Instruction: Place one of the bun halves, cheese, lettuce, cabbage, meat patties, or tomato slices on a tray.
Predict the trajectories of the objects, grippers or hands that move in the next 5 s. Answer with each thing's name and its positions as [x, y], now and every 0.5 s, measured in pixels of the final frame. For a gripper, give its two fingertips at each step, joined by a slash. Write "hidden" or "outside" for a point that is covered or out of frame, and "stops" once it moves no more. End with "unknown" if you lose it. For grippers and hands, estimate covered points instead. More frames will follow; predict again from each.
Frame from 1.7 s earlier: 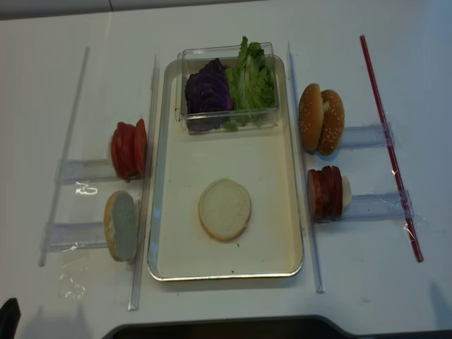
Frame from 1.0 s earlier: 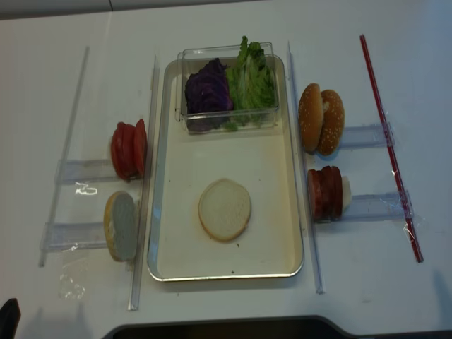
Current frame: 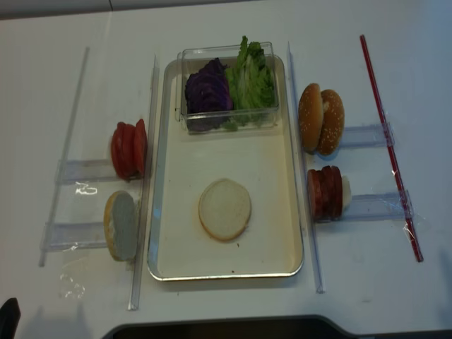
left gripper: [11, 299]/[16, 299] [11, 299]/[16, 299] [17, 299]/[21, 298] [19, 299]/[24, 299] stops
right gripper: outside outside [444, 138]/[448, 136] [387, 82]/[391, 80] [329, 32]/[336, 29] [274, 25]/[298, 15] [257, 49]/[284, 36] [241, 74]/[270, 57] [239, 79]/[264, 66] [241, 85]/[265, 70] [241, 91]/[265, 76]

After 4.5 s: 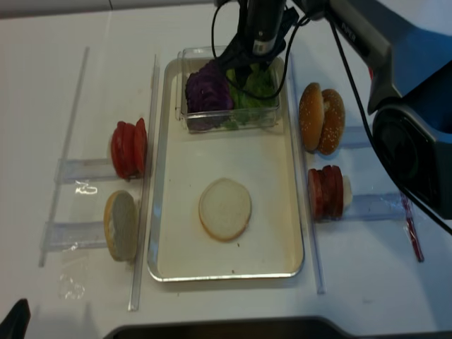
green lettuce leaf: [251, 81] [251, 81] [251, 82] [252, 83] [253, 83] [254, 81] [254, 71] [254, 58] [254, 46] [255, 43] [254, 59]
right gripper: [241, 85]/[266, 70] [241, 91]/[265, 76] [242, 92]/[265, 77] [245, 93]/[266, 81] [250, 92]/[261, 86] [255, 90]/[260, 87] [255, 77]/[260, 74] [253, 61]/[258, 59] [252, 45]/[257, 43] [252, 41]/[257, 39] [251, 56]/[256, 54]

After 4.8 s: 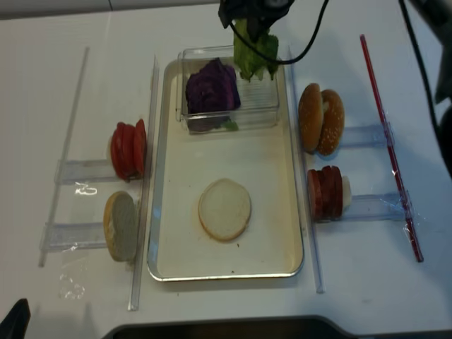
green lettuce leaf: [256, 41] [252, 86] [245, 119] [235, 141] [225, 164] [222, 182] [222, 197] [222, 202] stops
right gripper: [252, 39]/[257, 37] [249, 81]/[254, 79] [242, 114]/[248, 112] [233, 139]/[238, 137] [223, 164]/[229, 162] [221, 182]/[227, 180] [222, 197]/[227, 195] [219, 196]/[228, 191] [215, 189]/[229, 182] [219, 168]/[234, 161] [244, 126]/[259, 118]

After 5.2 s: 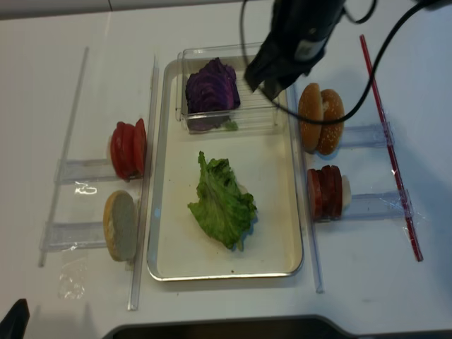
right gripper: [273, 89]/[292, 80] [351, 47]/[371, 44] outside outside outside outside outside outside outside outside outside

